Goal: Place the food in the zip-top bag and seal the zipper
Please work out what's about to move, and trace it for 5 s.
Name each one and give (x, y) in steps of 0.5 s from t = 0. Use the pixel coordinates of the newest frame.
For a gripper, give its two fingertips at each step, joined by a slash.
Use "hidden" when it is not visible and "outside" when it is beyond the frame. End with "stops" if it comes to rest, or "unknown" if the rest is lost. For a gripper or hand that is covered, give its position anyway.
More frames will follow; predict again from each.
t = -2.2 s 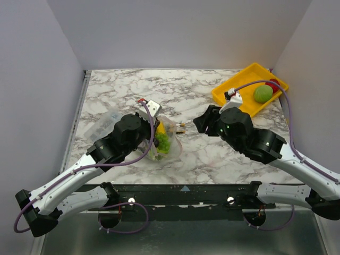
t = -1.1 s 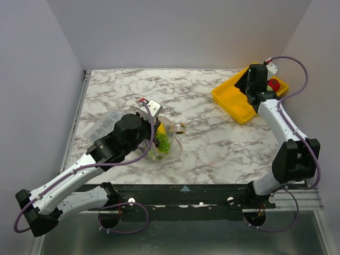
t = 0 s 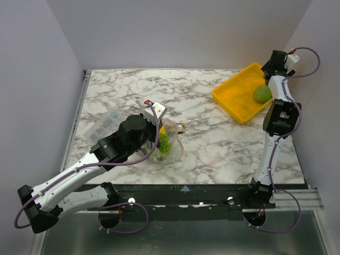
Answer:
red tomato: hidden (271, 84) (268, 82) (271, 66) (240, 88) (196, 116) (180, 137) (179, 138) (173, 138) (172, 137) (168, 143)
robot's left gripper: (162, 123)/(162, 124) (163, 124)/(163, 124) (163, 124)/(163, 124) (164, 125)/(164, 125) (167, 125)/(167, 125) (172, 124)/(172, 124) (171, 122)/(171, 122) (170, 120)/(170, 120) (167, 123)/(168, 123) (166, 123)/(166, 123) (164, 122)/(164, 122)
robot's right gripper: (269, 71)/(280, 81) (266, 80)/(277, 89) (265, 79)/(275, 87) (269, 60)/(280, 68) (230, 85)/(241, 93) (188, 108)/(199, 110) (170, 135)/(181, 133) (172, 135)/(183, 133) (161, 138)/(173, 134) (159, 132)/(173, 128) (162, 132)/(177, 127)

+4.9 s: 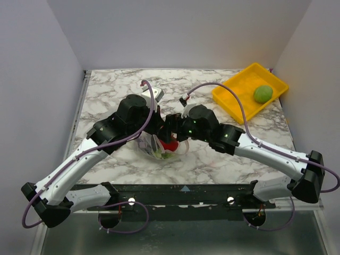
red tomato: (168, 142) (165, 145) (161, 149) (158, 154) (156, 152) (157, 143) (166, 147) (169, 149) (167, 149) stops
clear zip-top bag with produce: (161, 140) (159, 142) (156, 144) (153, 148) (153, 148) (158, 146) (166, 150) (168, 152) stops
robot's left gripper: (165, 122)/(165, 122) (162, 124)/(162, 124) (158, 127)/(158, 127) (157, 128)/(157, 128) (155, 129)/(155, 130) (148, 121)/(156, 129) (162, 113)/(174, 135) (168, 118)/(176, 139) (175, 136)/(175, 136) (169, 138)/(169, 138) (169, 138)/(169, 138)
robot's right gripper: (157, 134)/(172, 130) (179, 132)/(191, 126) (179, 143)/(191, 130) (171, 142)/(178, 125) (168, 138)/(168, 136) (169, 128)/(169, 128) (169, 131)/(169, 130) (174, 135)/(174, 135) (179, 140)/(180, 139) (176, 144)/(180, 135) (174, 144)/(177, 133)

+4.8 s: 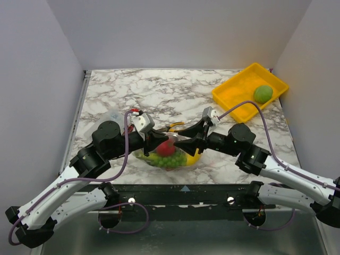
red tomato: (165, 148) (165, 148) (164, 151) (164, 152) (163, 152) (163, 152) (162, 152) (162, 153) (161, 154) (162, 154) (163, 152)
clear zip-top bag with produce: (168, 152) (168, 153) (165, 154) (164, 156) (165, 157) (165, 157) (165, 157) (164, 158) (162, 160) (163, 159) (166, 158)
robot's left gripper: (169, 137)/(169, 137) (169, 139)/(169, 139) (166, 129)/(171, 141) (170, 130)/(174, 148) (172, 134)/(174, 141) (173, 136)/(173, 137) (172, 136)/(172, 137) (170, 139)/(171, 140) (169, 140)/(170, 141) (170, 140)/(170, 141) (163, 132)/(169, 145)
robot's right gripper: (174, 143)/(177, 133) (174, 137)/(174, 136) (171, 139)/(171, 139) (171, 140)/(171, 140) (170, 140)/(170, 140) (169, 141)/(169, 140) (167, 141)/(167, 141) (173, 137)/(173, 137) (170, 147)/(175, 131) (164, 145)/(165, 141) (166, 138)/(166, 138)

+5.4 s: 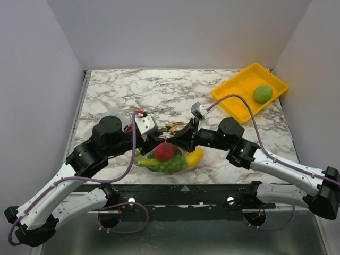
robot's left gripper: (164, 134)/(166, 139) (165, 137)/(165, 137) (166, 137)/(166, 138) (166, 139)/(166, 139) (164, 140)/(164, 140) (163, 141)/(163, 141) (164, 139)/(164, 139) (165, 139)/(166, 139) (166, 138)/(166, 138) (165, 139)/(165, 139) (166, 125)/(173, 142)
robot's right gripper: (167, 139)/(167, 139) (168, 138)/(170, 129) (167, 139)/(167, 133) (168, 139)/(168, 136) (166, 138)/(165, 137) (161, 141)/(161, 139) (166, 152)/(166, 140) (167, 138)/(167, 134) (168, 139)/(168, 135) (167, 136)/(167, 136) (169, 133)/(169, 133)

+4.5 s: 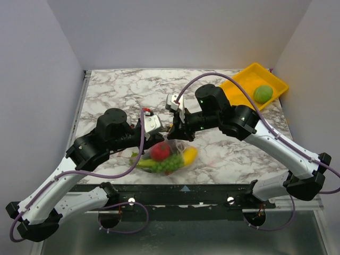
red tomato: (160, 151) (162, 149) (163, 145) (162, 145) (162, 145) (164, 146) stops
clear zip-top bag with produce: (164, 156) (165, 152) (167, 152) (167, 152) (166, 152) (167, 151) (168, 151) stops
robot's left gripper: (165, 139)/(165, 139) (166, 125)/(173, 142) (170, 129)/(170, 130) (169, 128)/(169, 129) (170, 128)/(171, 129) (171, 128)/(171, 129) (164, 132)/(165, 133) (163, 132)/(164, 133) (163, 128)/(167, 137) (167, 133)/(167, 133) (166, 134)/(166, 135)
robot's right gripper: (167, 136)/(167, 136) (169, 133)/(169, 133) (170, 133)/(170, 133) (169, 131)/(169, 131) (169, 131)/(169, 131) (175, 129)/(175, 129) (178, 128)/(178, 128) (180, 128)/(180, 128) (179, 132)/(179, 132) (180, 132)/(180, 132) (169, 137)/(174, 123)

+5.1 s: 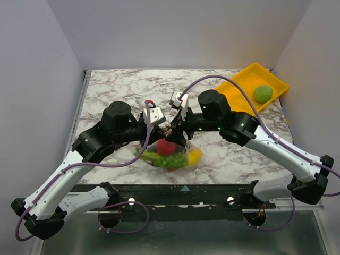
red tomato: (166, 147) (167, 145) (171, 140) (175, 139) (180, 139) (199, 132) (236, 120) (206, 143) (180, 160) stops
clear zip-top bag with produce: (170, 151) (171, 150) (173, 145) (176, 143) (180, 143) (197, 137) (230, 122) (214, 142) (199, 158) stops
robot's left gripper: (166, 134)/(166, 135) (167, 131)/(167, 132) (167, 129)/(167, 130) (162, 131)/(163, 132) (151, 136)/(152, 137) (141, 129)/(152, 142) (138, 125)/(151, 138) (140, 126)/(152, 139) (135, 126)/(149, 139) (89, 110)/(113, 122) (54, 117)/(80, 125)
robot's right gripper: (165, 139)/(170, 125) (170, 131)/(170, 131) (182, 124)/(182, 124) (192, 122)/(192, 122) (203, 123)/(203, 123) (214, 121)/(214, 121) (251, 110)/(251, 110) (199, 133)/(201, 132) (191, 150)/(199, 141) (230, 106)/(249, 102) (253, 98)/(274, 98)

